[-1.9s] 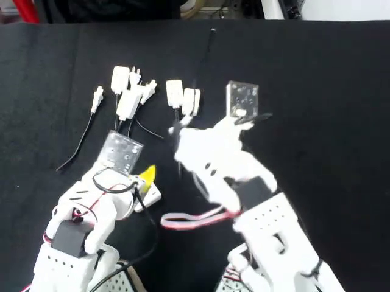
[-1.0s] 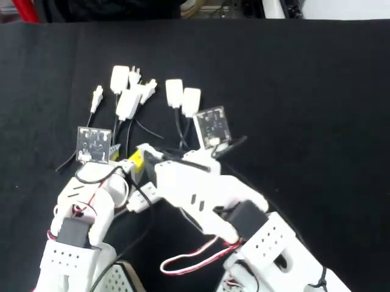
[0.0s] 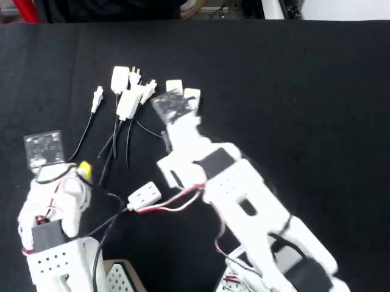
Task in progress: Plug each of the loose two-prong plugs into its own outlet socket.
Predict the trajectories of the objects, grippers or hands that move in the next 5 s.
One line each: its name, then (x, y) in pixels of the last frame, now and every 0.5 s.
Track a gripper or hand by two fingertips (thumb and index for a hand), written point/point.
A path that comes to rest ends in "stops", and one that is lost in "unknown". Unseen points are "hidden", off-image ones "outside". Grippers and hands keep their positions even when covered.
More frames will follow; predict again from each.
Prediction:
white outlet socket with black cord: (144, 197) (144, 197) (144, 197) (144, 197) (143, 199) (141, 201) (140, 205) (178, 199) (242, 181) (297, 166) (318, 159)
left gripper: (87, 162)/(65, 163) (83, 175)/(63, 174) (79, 188)/(62, 186) stops
right gripper: (164, 140)/(171, 139) (157, 163)/(164, 160) (151, 187)/(157, 182) (150, 187)/(156, 182) (149, 190)/(155, 185) (147, 195)/(153, 190) (146, 202)/(152, 196) (185, 195)/(191, 189) (251, 179)/(255, 172) (307, 166)/(311, 158) (330, 160)/(333, 153)

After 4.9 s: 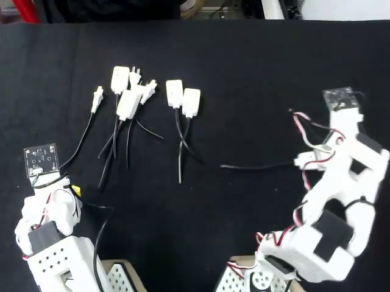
white outlet socket with black cord: (313, 160) (342, 156) hidden (342, 156) stops
left gripper: (79, 188)/(62, 186) (79, 188)/(62, 186) (79, 188)/(62, 186) (93, 183)/(74, 180) (115, 130)/(87, 132) (141, 89)/(115, 88) (158, 87)/(130, 89) (166, 98)/(140, 97) (169, 96)/(146, 94) (170, 88)/(147, 87) (171, 81)/(148, 80)
right gripper: (324, 161)/(327, 154) (353, 156)/(358, 148) (344, 133)/(356, 129) (283, 108)/(299, 105) (257, 126)/(272, 122) (261, 131)/(275, 127) (258, 133)/(273, 129) (255, 139)/(270, 134) (253, 143)/(268, 138) (250, 139)/(265, 134) (247, 135)/(263, 130)

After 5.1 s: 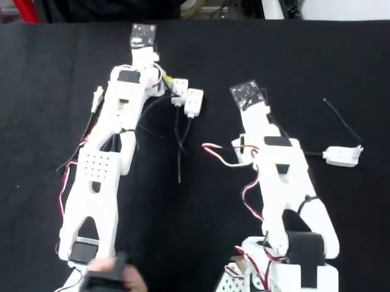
left gripper: (171, 79)/(149, 79) (125, 67)/(105, 70) (98, 75)/(81, 78) (84, 97)/(70, 97) (80, 117)/(69, 116) (80, 130)/(71, 128) (90, 138)/(84, 136) (107, 147)/(101, 145) (107, 153)/(101, 151) stops
right gripper: (247, 134)/(262, 129) (229, 102)/(245, 97) (219, 81)/(236, 76) (214, 66)/(231, 63) (210, 72)/(226, 70) (213, 85)/(228, 83) (224, 91)/(238, 87) (238, 92)/(251, 85) (235, 103)/(248, 96) (217, 134)/(231, 126) (202, 159)/(216, 151)
hand on the right: outside outside outside (197, 277)/(199, 262) (188, 281)/(187, 252) (210, 289)/(206, 266) outside outside outside outside outside

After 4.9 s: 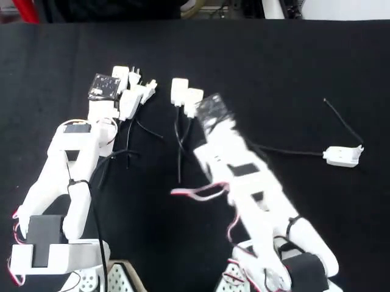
white outlet socket with black cord: (179, 92) (179, 92) (179, 92) (178, 97) (177, 113) (174, 136) (169, 150) (171, 150) (173, 152) (172, 153) (160, 159)
left gripper: (107, 153)/(101, 151) (108, 153)/(101, 152) (108, 154)/(102, 152) (108, 155)/(102, 153) (108, 155)/(102, 153) (114, 157)/(106, 155) (140, 162)/(119, 160) (172, 165)/(133, 162) (183, 170)/(144, 166) (173, 186)/(150, 181) (141, 197)/(135, 192)
right gripper: (204, 159)/(218, 150) (195, 160)/(208, 152) (187, 161)/(198, 154) (183, 163)/(191, 158) (185, 174)/(189, 170) (180, 195)/(184, 191) (168, 208)/(172, 203) (175, 202)/(184, 194) (195, 182)/(209, 172) (219, 161)/(233, 153) (223, 154)/(236, 148)

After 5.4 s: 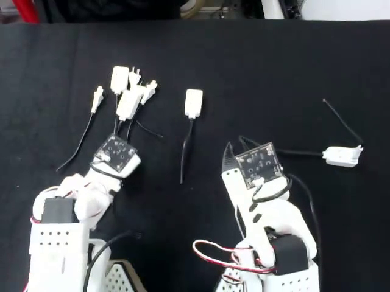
white outlet socket with black cord: (128, 105) (128, 105) (128, 105) (128, 105) (128, 105) (128, 105) (128, 105) (128, 105) hidden hidden (132, 117)
white two-prong plug with black cord: (148, 91) (148, 91) (148, 91) (148, 91) (148, 91) (148, 91) (148, 91) (148, 91) (148, 91) hidden (179, 121)
left gripper: (110, 204)/(104, 198) (118, 228)/(101, 197) (119, 187)/(101, 176) (99, 166)/(80, 163) (91, 155)/(71, 155) (103, 141)/(81, 142) (145, 125)/(121, 128) (158, 116)/(131, 123) (148, 134)/(138, 132) (148, 152)/(142, 147) (143, 188)/(137, 182)
right gripper: (229, 142)/(241, 136) (240, 121)/(254, 118) (252, 79)/(268, 77) (227, 58)/(241, 56) (220, 61)/(234, 58) (230, 72)/(244, 68) (245, 84)/(260, 80) (253, 97)/(267, 93) (252, 109)/(267, 105) (256, 108)/(271, 104) (259, 111)/(273, 107)

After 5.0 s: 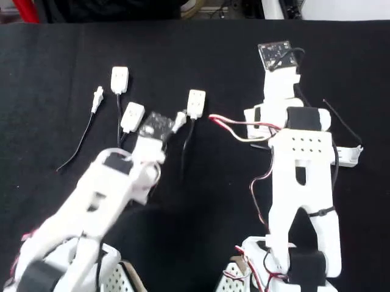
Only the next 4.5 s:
left gripper: (141, 188)/(136, 182) (165, 195)/(148, 181) (151, 175)/(119, 173) (116, 172)/(90, 173) stops
right gripper: (261, 110)/(275, 106) (228, 129)/(243, 125) (205, 141)/(221, 137) (193, 137)/(210, 136) (161, 147)/(178, 147) (162, 149)/(178, 150) (163, 152)/(177, 154) (163, 151)/(176, 154) stops

